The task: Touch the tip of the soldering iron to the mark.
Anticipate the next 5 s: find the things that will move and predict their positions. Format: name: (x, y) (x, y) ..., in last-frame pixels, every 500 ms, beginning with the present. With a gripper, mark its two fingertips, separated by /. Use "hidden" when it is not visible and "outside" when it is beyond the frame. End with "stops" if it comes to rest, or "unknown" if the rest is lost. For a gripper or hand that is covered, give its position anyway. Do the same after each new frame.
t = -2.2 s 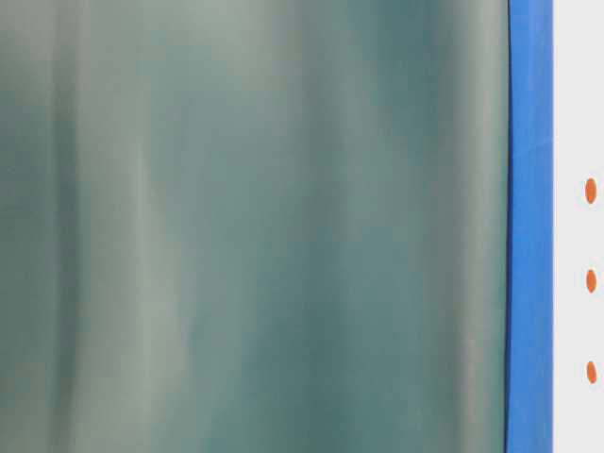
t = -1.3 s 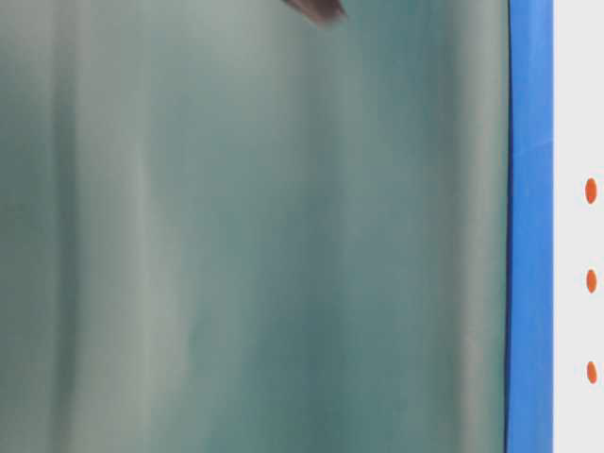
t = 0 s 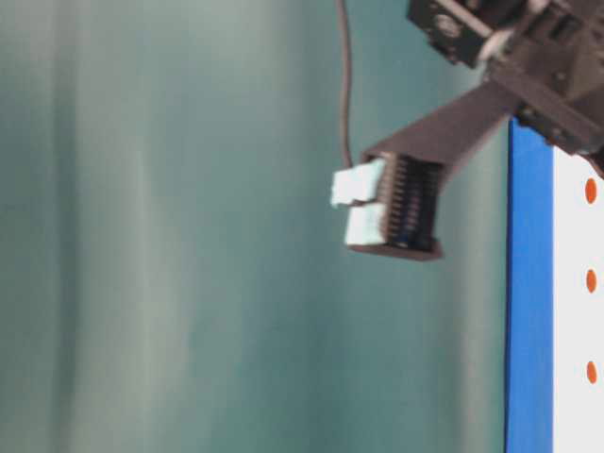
red-handled soldering iron: hidden hidden hidden (576, 198) (507, 193) (438, 189) (399, 180) (413, 162) (422, 150) (428, 150) (464, 165)
robot's right gripper: outside outside outside (562, 187)/(556, 189) (441, 150)/(440, 155) (393, 186)/(391, 186) (366, 189)/(363, 188) (374, 197)/(371, 196) (411, 144)/(406, 145) (410, 145)/(405, 145) (449, 163)/(443, 163)

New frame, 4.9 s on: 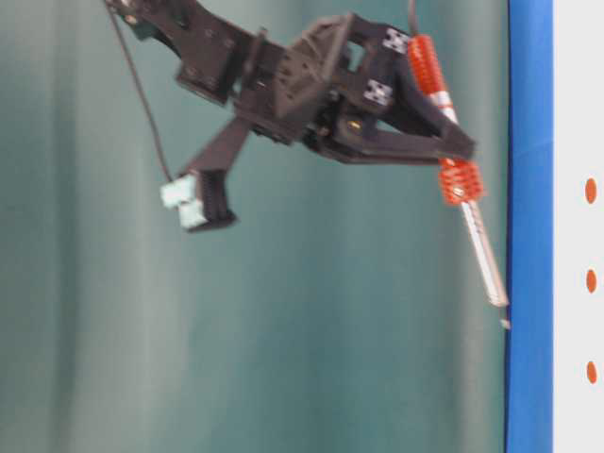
red-handled soldering iron: (454, 159) (513, 194) (532, 199) (534, 199) (535, 199) (533, 204) (509, 206) (467, 194) (419, 165) (388, 139) (431, 128)
robot's right gripper: (435, 158)/(430, 158) (505, 197)/(498, 197) (518, 202)/(511, 202) (524, 202)/(517, 202) (523, 202)/(516, 202) (521, 208)/(514, 207) (521, 208)/(514, 207) (416, 203)/(411, 202) (345, 196)/(342, 195) (368, 122)/(364, 123) (373, 88)/(369, 89)

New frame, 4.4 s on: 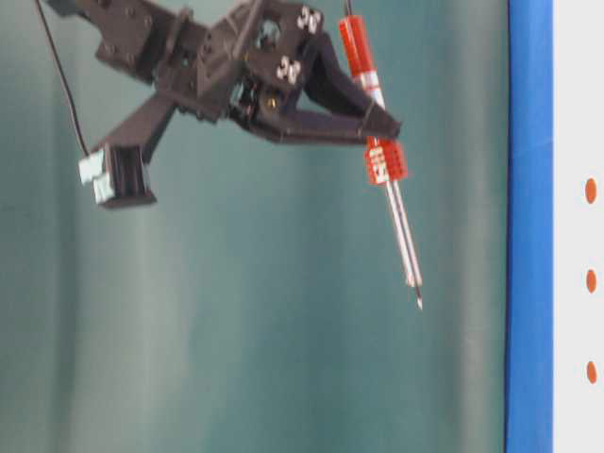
red-handled soldering iron: (380, 141) (423, 130) (466, 120) (500, 115) (529, 114) (534, 114) (534, 114) (508, 117) (447, 122) (387, 127) (355, 117)
robot's right gripper: (366, 141)/(363, 141) (370, 86)/(366, 88) (435, 105)/(430, 107) (508, 119)/(502, 121) (524, 117)/(517, 118) (524, 117)/(517, 118) (524, 117)/(517, 118) (524, 117)/(517, 118) (524, 117)/(517, 118) (431, 123)/(426, 124) (340, 124)/(337, 125)

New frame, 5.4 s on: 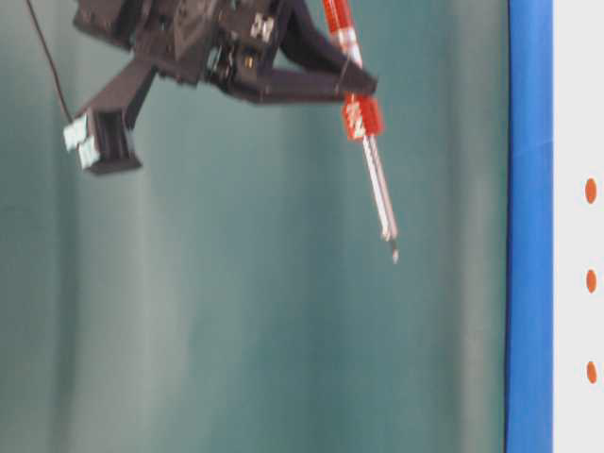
red-handled soldering iron: (358, 94) (358, 36) (367, 2) (417, 10) (493, 24) (532, 29) (539, 28) (539, 28) (525, 29) (448, 30) (372, 30)
robot's right gripper: (344, 100)/(341, 101) outside outside outside/(402, 2) (485, 28)/(479, 30) (529, 27)/(522, 30) (531, 27)/(523, 30) (531, 27)/(523, 30) (530, 29)/(523, 32) (491, 35)/(484, 38) (335, 31)/(331, 33)

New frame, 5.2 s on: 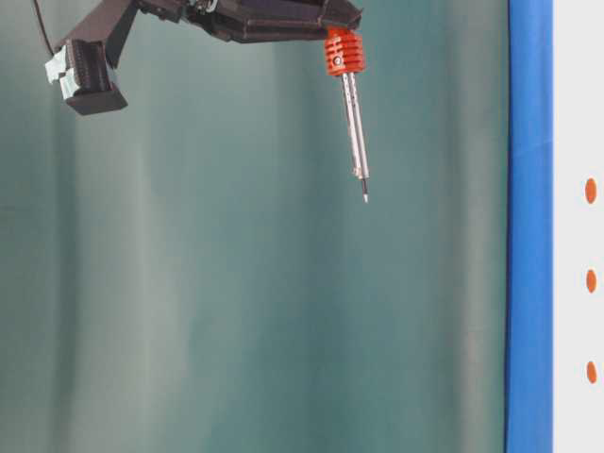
red-handled soldering iron: (342, 30) (340, 22) (359, 0) (412, 10) (465, 20) (509, 187) (524, 295) hidden hidden hidden hidden
robot's right gripper: (329, 26)/(326, 28) (328, 22)/(326, 24) outside outside outside (496, 186)/(484, 185) (514, 302)/(502, 297) outside outside outside outside

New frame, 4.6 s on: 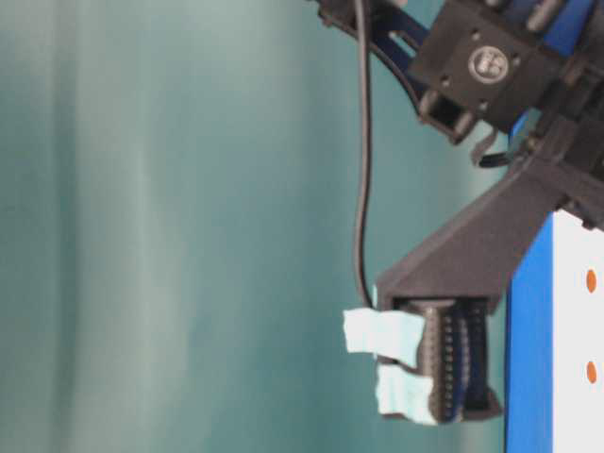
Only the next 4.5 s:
robot's right gripper: outside outside outside/(598, 240) (495, 255)/(444, 220) (400, 248)/(371, 215) (233, 53)/(243, 53) outside outside outside outside

